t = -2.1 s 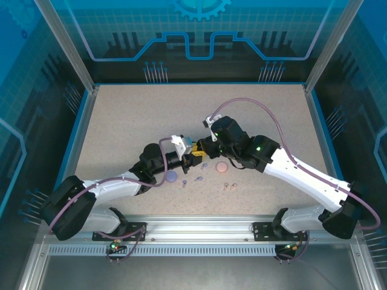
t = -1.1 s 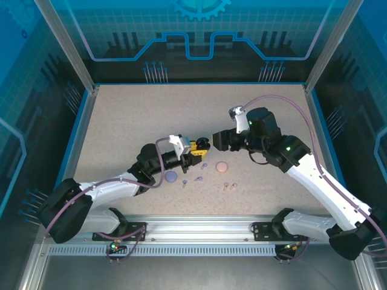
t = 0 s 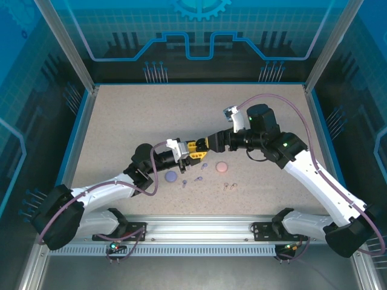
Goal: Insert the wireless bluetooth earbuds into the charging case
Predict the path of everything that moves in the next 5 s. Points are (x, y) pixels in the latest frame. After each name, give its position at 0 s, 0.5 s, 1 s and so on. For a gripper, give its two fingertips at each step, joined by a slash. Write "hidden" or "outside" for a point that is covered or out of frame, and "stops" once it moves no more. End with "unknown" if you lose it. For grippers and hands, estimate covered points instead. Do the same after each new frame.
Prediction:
black charging case: (202, 145) (202, 145) (201, 146) (201, 148) (209, 147) (219, 145) (222, 147) hidden hidden (216, 150) (216, 150)
robot's left gripper: (205, 147)/(206, 152) (205, 147)/(206, 152) (205, 147)/(206, 152) (205, 147)/(207, 152) (207, 149)/(208, 152) (219, 149)/(221, 150) (221, 153)/(224, 154) (215, 153)/(221, 154) (201, 140)/(210, 143) (177, 134)/(189, 139) (164, 135)/(180, 140)
robot's right gripper: (207, 140)/(219, 136) (210, 141)/(223, 136) (197, 147)/(206, 141) (201, 148)/(208, 140) (221, 142)/(237, 137) (232, 144)/(254, 142) (236, 144)/(257, 143) (239, 147)/(261, 146) (239, 153)/(261, 151) (221, 165)/(239, 160) (216, 170)/(232, 164)

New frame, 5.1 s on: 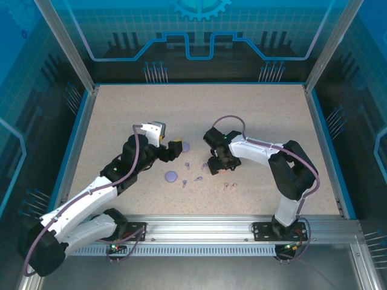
pink charging case: (222, 167) (222, 167) (221, 157) (219, 148) (217, 146) (214, 145) (212, 145) (211, 145) (211, 145) (212, 143) (205, 143)
robot's left gripper: (164, 135)/(180, 140) (164, 135)/(180, 140) (165, 136)/(181, 141) (175, 137)/(188, 140) (193, 139)/(201, 143) (203, 141)/(210, 145) (209, 143)/(214, 145) (211, 144)/(215, 146) (212, 145)/(215, 147) (212, 145)/(213, 147) (203, 144)/(204, 148)
robot's right gripper: (216, 170)/(231, 165) (216, 171)/(227, 166) (218, 168)/(227, 164) (217, 154)/(225, 147) (212, 148)/(219, 138) (211, 148)/(217, 138) (211, 149)/(217, 138) (210, 148)/(217, 138) (211, 148)/(217, 138) (208, 156)/(221, 135) (215, 149)/(230, 129)

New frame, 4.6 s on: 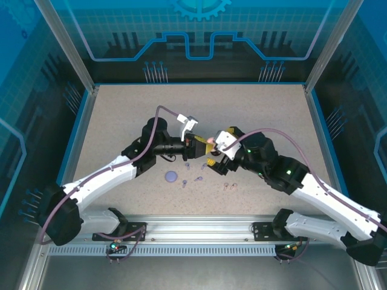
pink charging case: (212, 143) (204, 143) (201, 141) (201, 140) (200, 139) (200, 143) (197, 143) stops
robot's left gripper: (211, 145)/(212, 147) (201, 144)/(202, 147) (199, 141)/(201, 145) (199, 141)/(200, 144) (199, 141)/(201, 145) (197, 147)/(198, 150) (195, 146)/(196, 150) (193, 147)/(194, 150) stops
robot's right gripper: (210, 158)/(224, 134) (214, 143)/(229, 125) (206, 142)/(218, 126) (205, 138)/(217, 123) (205, 132)/(218, 119) (222, 129)/(239, 123) (228, 169)/(240, 170) (219, 180)/(230, 180) (218, 183)/(229, 182) stops

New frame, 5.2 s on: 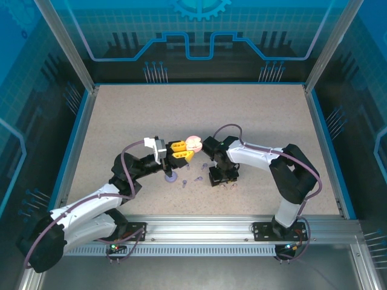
pink earbud: (226, 186) (226, 186) (226, 186) hidden hidden (195, 146) (195, 146) hidden hidden (196, 146) (195, 145)
robot's right gripper: (217, 185)/(227, 182) (218, 187)/(226, 185) (220, 187)/(225, 186) (219, 167)/(223, 166) (217, 144)/(220, 143) (196, 141)/(199, 139) (196, 141)/(199, 139) (196, 143)/(199, 141) (194, 146)/(201, 141) (221, 141)/(232, 137) (236, 181)/(247, 182)

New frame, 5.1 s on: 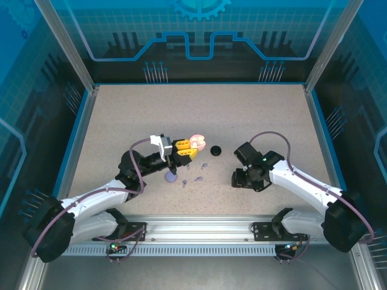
robot's right gripper: (236, 184)/(247, 185) (231, 186)/(240, 187) (228, 185)/(237, 186) (229, 185)/(236, 186) (230, 184)/(234, 185) (230, 175)/(234, 176) (225, 146)/(229, 145) (210, 138)/(214, 136) (205, 138)/(210, 136) stops

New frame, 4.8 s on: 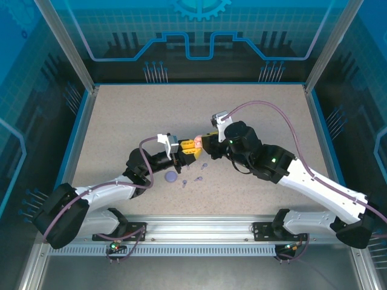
robot's right gripper: (204, 138)/(208, 136) (201, 140)/(210, 136) (213, 134)/(226, 128) (209, 136)/(221, 133) (207, 136)/(219, 133) (199, 139)/(209, 135) (199, 140)/(206, 137) (208, 146)/(219, 134) (206, 162)/(209, 142) (206, 155)/(207, 143) (203, 152)/(204, 146)

